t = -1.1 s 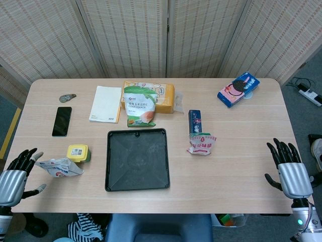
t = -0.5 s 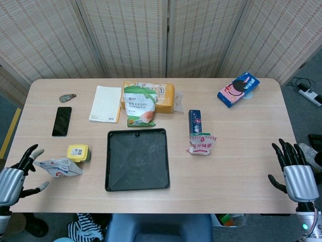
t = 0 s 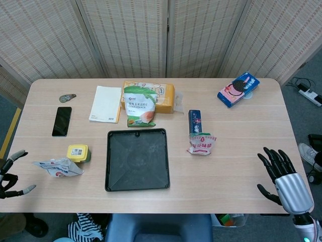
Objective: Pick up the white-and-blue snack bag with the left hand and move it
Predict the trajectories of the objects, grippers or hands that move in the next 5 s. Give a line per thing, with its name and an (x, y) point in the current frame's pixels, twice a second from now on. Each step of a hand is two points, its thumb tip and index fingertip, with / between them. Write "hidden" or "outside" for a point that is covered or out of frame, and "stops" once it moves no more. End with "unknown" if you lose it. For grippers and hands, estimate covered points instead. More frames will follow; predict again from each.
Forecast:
white-and-blue snack bag: (61, 167) (61, 167) (61, 167) (61, 167) (61, 168) (62, 170) (61, 174) (64, 179) (68, 168) (72, 162) (84, 165)
left robot hand: (35, 186)/(25, 151) (33, 183)/(26, 154) (37, 180)/(31, 156) (53, 182)/(50, 159) (62, 179)/(60, 159) (65, 179)/(61, 163) (64, 179)/(60, 167) (67, 184)/(63, 172) (69, 173)/(64, 162) (71, 168)/(65, 157) (80, 171)/(74, 160)
right robot hand: (258, 185)/(258, 154) (258, 186)/(258, 155) (256, 185)/(255, 155) (256, 186)/(255, 156) (257, 186)/(256, 155) (257, 186)/(257, 155) (257, 186)/(256, 155) (255, 186)/(254, 155) (254, 188)/(252, 157) (253, 187)/(250, 157) (254, 189)/(252, 159)

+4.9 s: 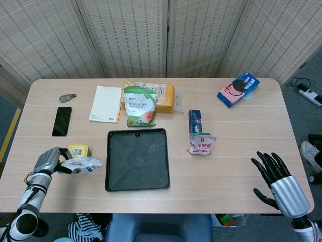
white-and-blue snack bag: (82, 164) (92, 166) (94, 166) (93, 165) (96, 168) (97, 168) (99, 169) (99, 169) (103, 168) (89, 167) (74, 172)
left robot hand: (79, 171)/(72, 159) (86, 172)/(80, 160) (88, 171)/(81, 160) (87, 170)/(82, 160) (91, 172)/(87, 161) (92, 172)/(89, 162) (96, 173)/(93, 162) (96, 173)/(93, 162) (99, 174)/(93, 163) (88, 174)/(85, 159) (74, 175)/(72, 161)
right robot hand: (254, 189)/(252, 159) (255, 191)/(253, 161) (256, 193)/(254, 163) (256, 194)/(255, 163) (258, 195)/(256, 165) (258, 196)/(257, 166) (261, 198)/(260, 168) (260, 198)/(260, 168) (259, 197)/(258, 167) (255, 195)/(253, 165) (254, 193)/(251, 163)

